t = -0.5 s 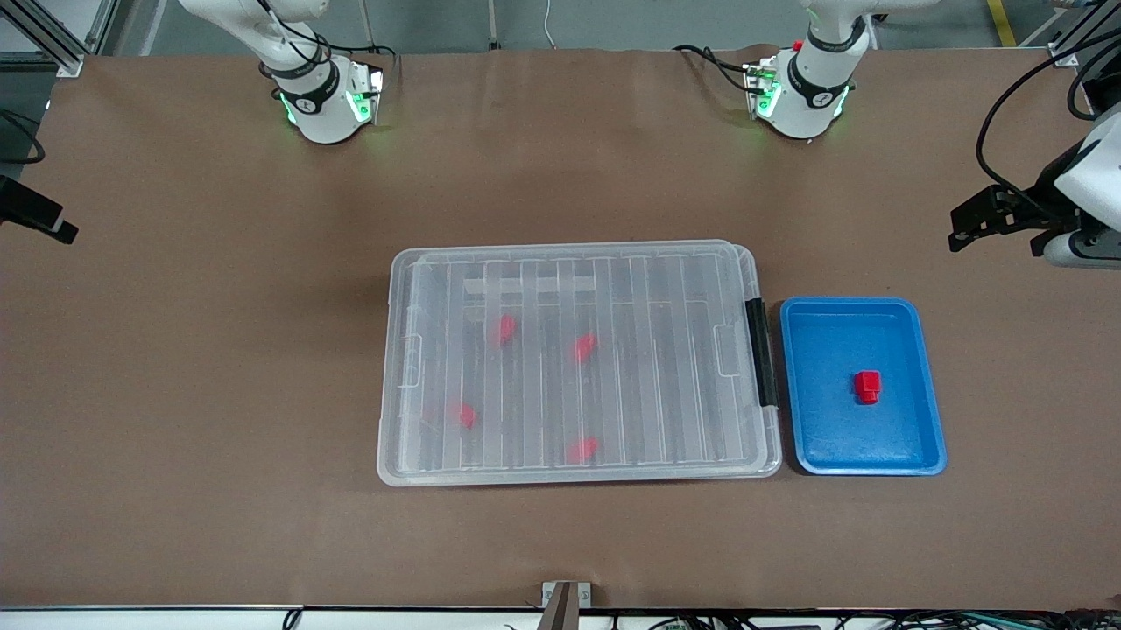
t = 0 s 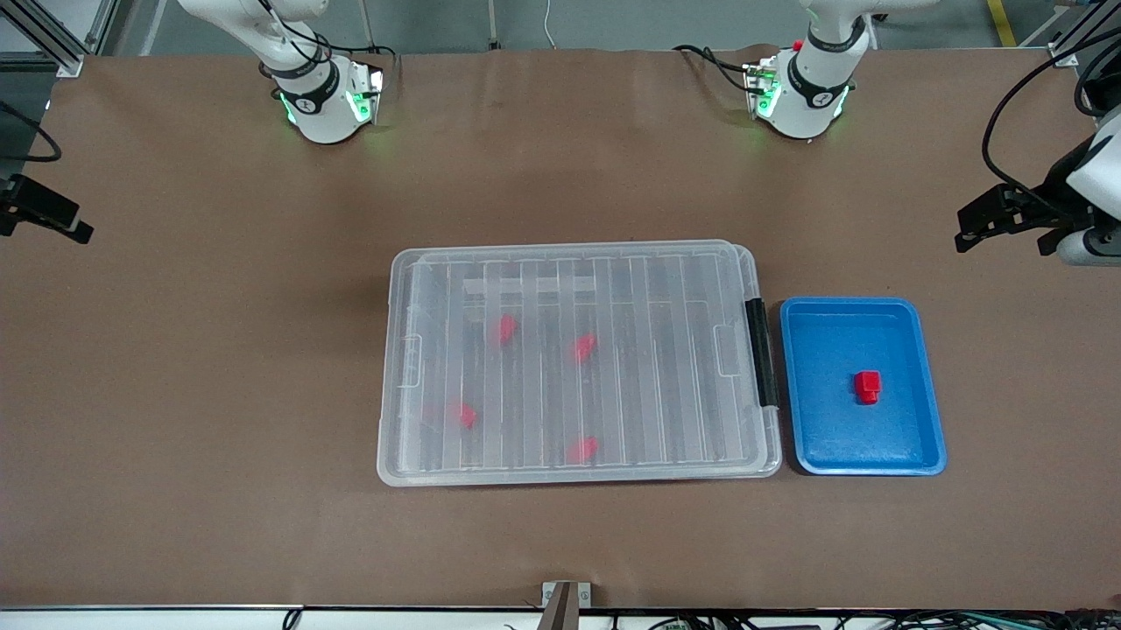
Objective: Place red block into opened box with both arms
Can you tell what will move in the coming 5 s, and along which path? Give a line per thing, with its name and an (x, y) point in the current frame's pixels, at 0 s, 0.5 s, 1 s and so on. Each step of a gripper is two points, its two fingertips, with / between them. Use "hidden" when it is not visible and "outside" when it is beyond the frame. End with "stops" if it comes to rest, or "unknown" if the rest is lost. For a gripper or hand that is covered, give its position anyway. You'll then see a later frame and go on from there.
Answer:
clear plastic box lid: (573, 362) (573, 362) (573, 362) (572, 362) (562, 362) (535, 363) (501, 364) (470, 364) (457, 366) stops
red block: (867, 387) (867, 387) (867, 387) (867, 387) (867, 387) (867, 387) (870, 389) (887, 392) (886, 369) (758, 343) hidden
robot's left gripper: (959, 247)/(1035, 250) (954, 258)/(1027, 257) (929, 304)/(996, 302) (911, 372)/(968, 367) (871, 381)/(920, 377) (854, 383)/(900, 379) (854, 382)/(882, 380) (877, 390)/(896, 389) (868, 362)/(890, 362) (735, 335)/(756, 335) (683, 350)/(702, 350)
robot's right gripper: (18, 230)/(90, 237) (201, 315)/(268, 307) (343, 382)/(399, 374) (343, 383)/(397, 375) (335, 383)/(390, 375) (305, 387)/(361, 378) (270, 389)/(325, 378) (240, 393)/(296, 379) (225, 393)/(281, 378) (214, 394)/(273, 381) (130, 320)/(200, 327)

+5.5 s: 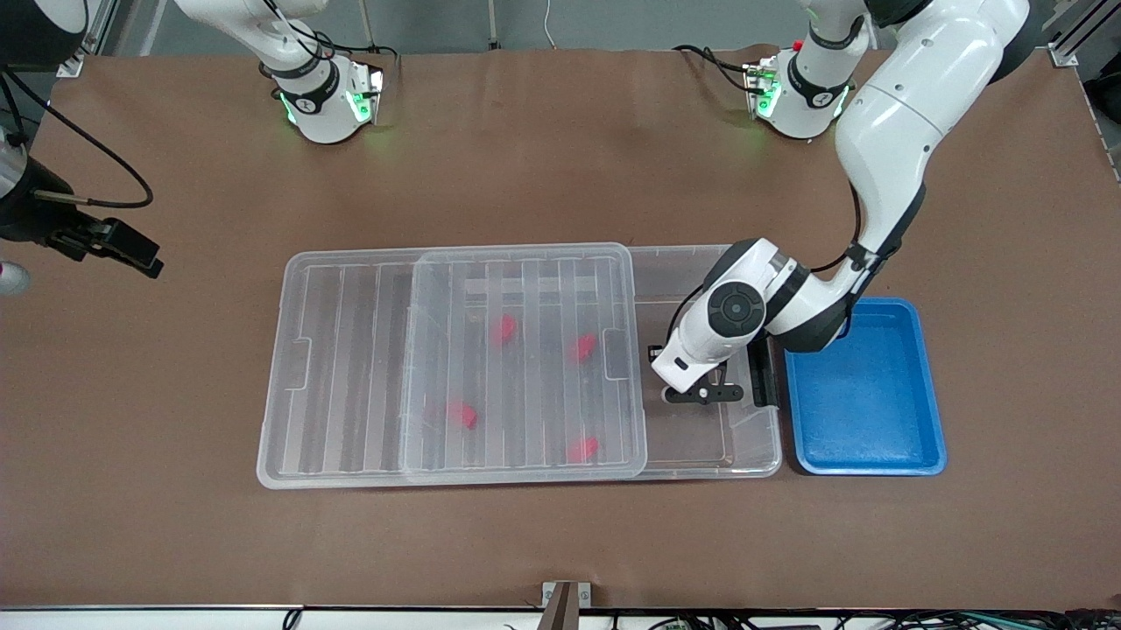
clear plastic box lid: (455, 366) (455, 366) (455, 366) (455, 366) (455, 366) (456, 365) (457, 364) (463, 364) (500, 361) (550, 362) (560, 362)
robot's left gripper: (666, 363)/(684, 362) (669, 368)/(686, 369) (658, 372)/(699, 374) (658, 366)/(709, 367) (688, 359)/(744, 360) (821, 354)/(886, 355) (956, 302)/(1031, 299) (986, 246)/(1061, 241) (968, 250)/(1041, 245) (953, 250)/(1026, 248) (946, 249)/(1020, 249)
robot's right gripper: (88, 256)/(157, 272) (89, 254)/(157, 270) (88, 249)/(157, 264) (50, 227)/(120, 238) (64, 237)/(132, 245) (183, 329)/(205, 329) (274, 371)/(274, 371) (274, 371)/(275, 371) (317, 364)/(318, 364) (365, 365)/(365, 365) (372, 366)/(373, 366)

